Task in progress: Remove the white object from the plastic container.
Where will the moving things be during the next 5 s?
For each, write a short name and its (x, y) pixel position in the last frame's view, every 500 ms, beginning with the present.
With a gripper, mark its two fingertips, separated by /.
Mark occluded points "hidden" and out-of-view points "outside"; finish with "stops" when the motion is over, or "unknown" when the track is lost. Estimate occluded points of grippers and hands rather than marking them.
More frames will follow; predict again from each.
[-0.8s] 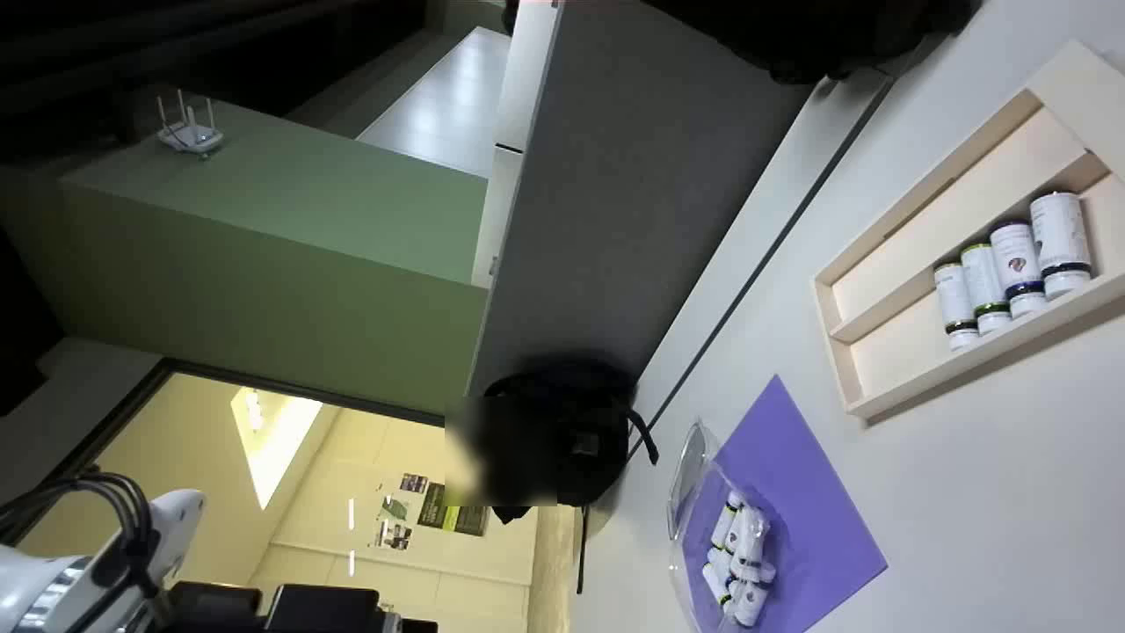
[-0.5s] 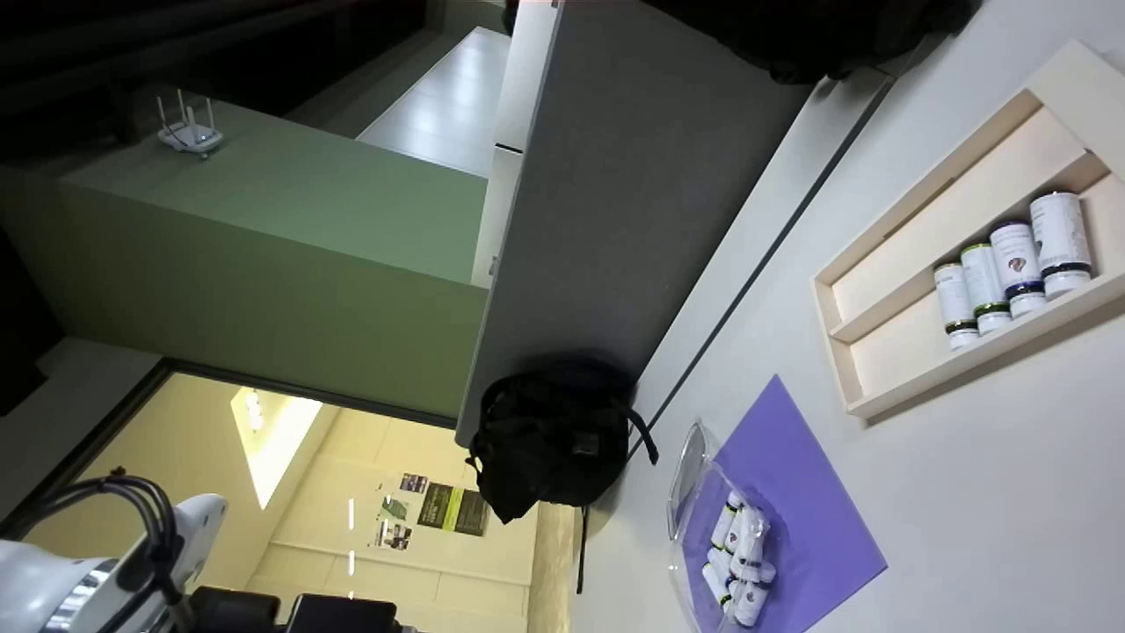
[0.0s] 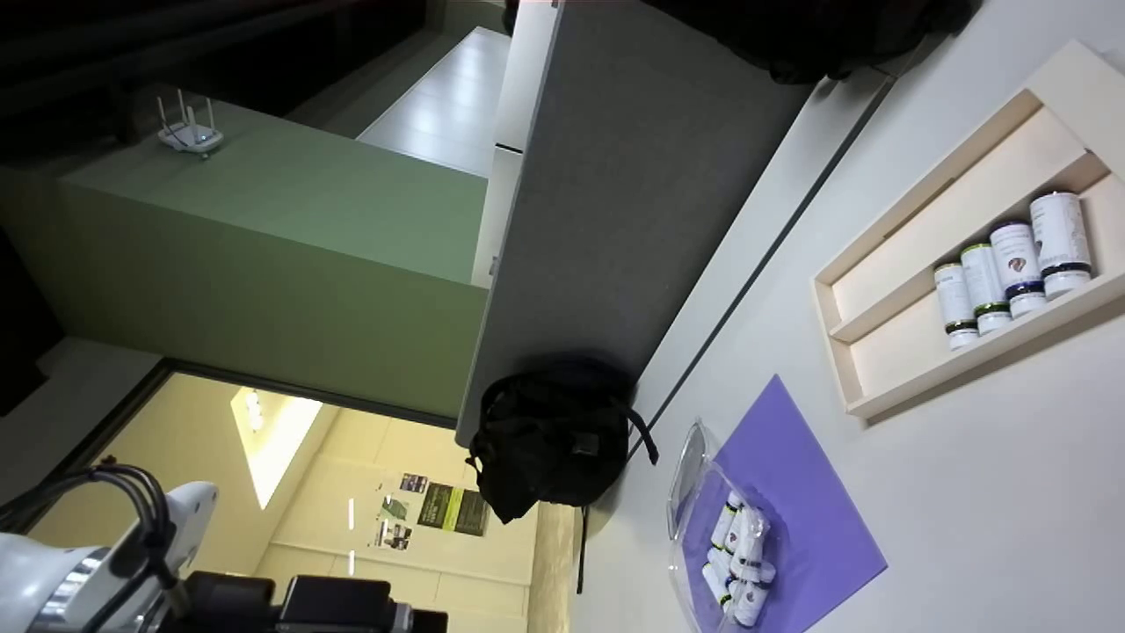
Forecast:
white bottle with dark blue band: (749, 543) (749, 543) (749, 543) (749, 543) (749, 543) (749, 543) (750, 543) (741, 540) (718, 535) (722, 535) (828, 552)
gripper: (441, 627)/outside (482, 499)/(452, 525) (578, 532)/(543, 535) (577, 522)/(542, 525) (679, 500)/(635, 502) (757, 528)/(708, 525) (758, 544)/(715, 539) (755, 553)/(734, 548) (703, 541)/(686, 537) (730, 549)/(711, 556) (847, 553)/(824, 571)

